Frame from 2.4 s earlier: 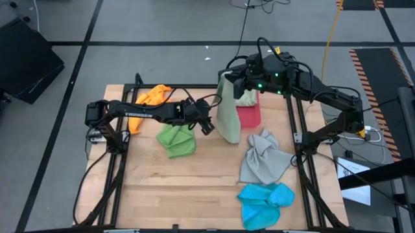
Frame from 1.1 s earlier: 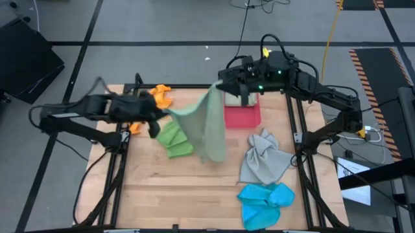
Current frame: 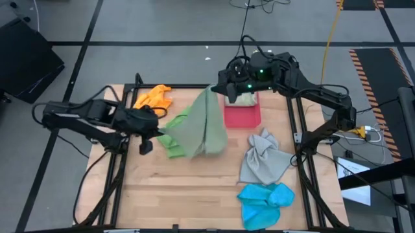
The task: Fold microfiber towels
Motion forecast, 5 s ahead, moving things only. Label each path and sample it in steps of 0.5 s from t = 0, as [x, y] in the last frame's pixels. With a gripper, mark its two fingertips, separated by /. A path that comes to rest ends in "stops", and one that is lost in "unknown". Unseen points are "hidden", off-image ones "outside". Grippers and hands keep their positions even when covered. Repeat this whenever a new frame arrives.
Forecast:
pale sage green towel: [202, 126] [198, 126] [195, 126] [191, 126] [188, 123] [186, 121] [187, 119] [188, 116] [191, 120] stops
robot's left gripper: [164, 134]/[164, 134] [159, 101]/[159, 101] [158, 113]/[158, 113] [171, 117]/[171, 117] [163, 106]/[163, 106] [162, 110]/[162, 110] [168, 106]/[169, 106] [175, 91]/[176, 92] [176, 88]/[182, 96] [183, 127]/[190, 133] [183, 139]/[194, 145]
robot's right gripper: [211, 90]/[211, 90] [204, 73]/[204, 73] [204, 103]/[204, 103] [205, 107]/[205, 107] [206, 108]/[209, 106] [202, 137]/[208, 132] [195, 138]/[202, 137] [196, 137]/[203, 133] [200, 138]/[205, 132] [221, 130]/[225, 122] [230, 133]/[231, 123]

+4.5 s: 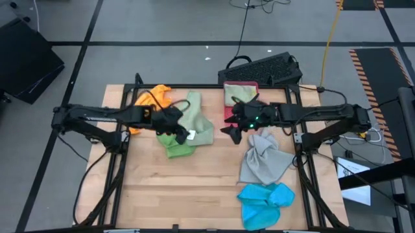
pale sage green towel: [193, 121] [193, 121] [194, 122] [203, 130] [205, 143] [203, 151] [204, 150] [208, 148] [219, 137] [226, 117] [230, 121]
bright green towel: [177, 139] [177, 139] [176, 139] [174, 145] [174, 149] [175, 150] [175, 150] [177, 150] stops
robot's left gripper: [183, 127]/[190, 133] [183, 139]/[194, 145] [193, 144]/[194, 145] [200, 141]/[201, 141] [202, 151]/[202, 151] [203, 150]/[203, 151] [201, 150]/[201, 151] [193, 145]/[194, 152] [204, 131]/[205, 142] [211, 135]/[213, 145] [208, 126]/[212, 136]
robot's right gripper: [221, 130]/[225, 122] [230, 133]/[231, 123] [231, 133]/[232, 124] [214, 131]/[216, 123] [199, 147]/[201, 139] [200, 151]/[200, 147] [200, 148]/[200, 147] [208, 140]/[208, 140] [223, 116]/[223, 116] [234, 93]/[234, 93] [240, 85]/[240, 85]

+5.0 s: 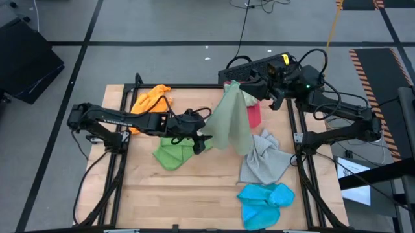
pale sage green towel: [230, 121] [227, 126] [208, 151] [203, 167] [204, 156] [206, 156] [209, 158] stops
bright green towel: [178, 150] [178, 150] [178, 149] [179, 149] [179, 149] [179, 147] [180, 145] [180, 143] [178, 131] [176, 126] [176, 126]
robot's left gripper: [208, 126]/[212, 136] [205, 137]/[205, 137] [180, 182]/[180, 182] [169, 139]/[169, 139] [173, 147]/[173, 147] [174, 158]/[174, 158] [177, 145]/[178, 147] [171, 143]/[172, 148] [169, 123]/[171, 126] [184, 124]/[186, 131] [194, 129]/[195, 135]
robot's right gripper: [240, 85]/[240, 85] [239, 86]/[239, 86] [241, 123]/[241, 123] [218, 114]/[218, 114] [216, 119]/[216, 119] [222, 152]/[222, 152] [217, 134]/[217, 134] stops

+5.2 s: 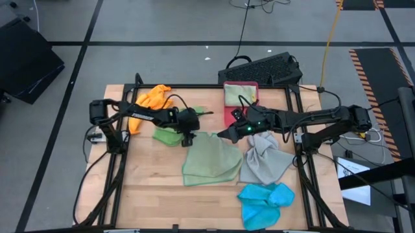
pale sage green towel: [210, 160] [210, 159] [207, 152] [206, 150] [205, 150] [205, 150] [204, 150] [201, 152] stops
robot's left gripper: [195, 129]/[195, 136] [191, 137]/[191, 137] [181, 127]/[181, 127] [173, 120]/[174, 120] stops
robot's right gripper: [217, 135]/[217, 135] [217, 132]/[217, 132] [220, 119]/[220, 119] [219, 134]/[221, 133] [219, 162]/[220, 162] [210, 175]/[210, 175] [210, 172]/[210, 172] [228, 173]/[228, 173] [219, 174]/[219, 174] [237, 157]/[241, 154] [236, 164]/[240, 160]

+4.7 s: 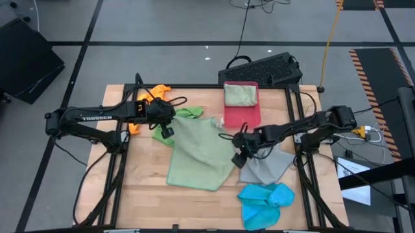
pale sage green towel: [200, 154] [200, 154] [200, 158] [199, 157] [199, 158] [199, 159] [199, 159] [199, 159] [199, 160] [198, 161] [199, 164]
robot's left gripper: [173, 118]/[173, 118] [173, 118]/[173, 118] [173, 118]/[173, 118] [173, 118]/[173, 118] [176, 131]/[176, 131] [176, 141]/[176, 141] [175, 144]/[176, 144] [175, 145]/[175, 145] [175, 145]/[175, 145] [171, 148]/[171, 148] [168, 153]/[169, 153]
robot's right gripper: [235, 163]/[239, 158] [232, 164]/[236, 161] [233, 176]/[233, 176] [221, 166]/[223, 166] [215, 156]/[218, 157] [222, 141]/[230, 142] [221, 137]/[228, 137] [219, 134]/[226, 133] [220, 135]/[223, 134] [219, 141]/[219, 141] [225, 153]/[225, 153]

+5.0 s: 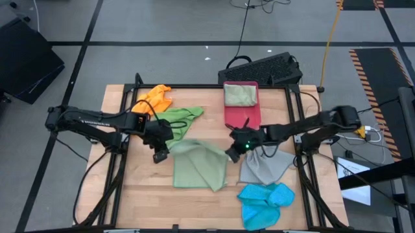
robot's right gripper: [225, 153]/[225, 153] [225, 160]/[227, 154] [223, 171]/[222, 165] [221, 171]/[220, 165] [220, 168]/[220, 167] [226, 163]/[226, 159] [227, 160]/[225, 156] [225, 160]/[223, 157] [223, 164]/[221, 160] [222, 161]/[221, 160] [221, 161]/[219, 158]

